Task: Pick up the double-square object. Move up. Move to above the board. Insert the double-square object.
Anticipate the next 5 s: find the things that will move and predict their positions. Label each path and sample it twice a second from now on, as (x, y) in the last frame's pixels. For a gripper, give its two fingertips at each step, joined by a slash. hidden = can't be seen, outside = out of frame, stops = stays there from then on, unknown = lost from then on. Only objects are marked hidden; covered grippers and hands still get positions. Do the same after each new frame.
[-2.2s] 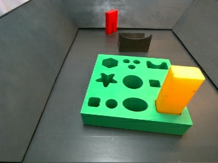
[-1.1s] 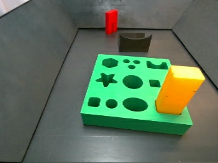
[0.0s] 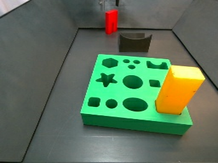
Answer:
red double-square block: (111, 22) (111, 22) (111, 22) (110, 22) (109, 22) (109, 18) (110, 11) (110, 4) (110, 0) hidden hidden
gripper: (117, 7)/(104, 11) (117, 11)/(106, 16) (116, 15)/(106, 20) (113, 16)/(108, 19) (113, 17)/(108, 19) (113, 13)/(108, 15) (112, 4)/(107, 6) outside outside outside outside

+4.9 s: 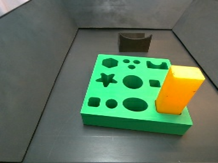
red double-square block: hidden hidden hidden hidden (111, 0) (124, 3) (141, 6) (158, 10) (171, 28) (177, 59) (176, 67)
gripper: outside outside outside outside outside outside outside outside (182, 19)/(162, 20) (189, 52)/(170, 52) (186, 62)/(169, 62)

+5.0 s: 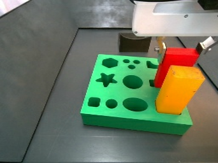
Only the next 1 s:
red double-square block: (176, 67) (172, 67) (170, 68)
gripper: (186, 62)/(169, 62) (182, 61)/(165, 61) (181, 60)/(164, 60)

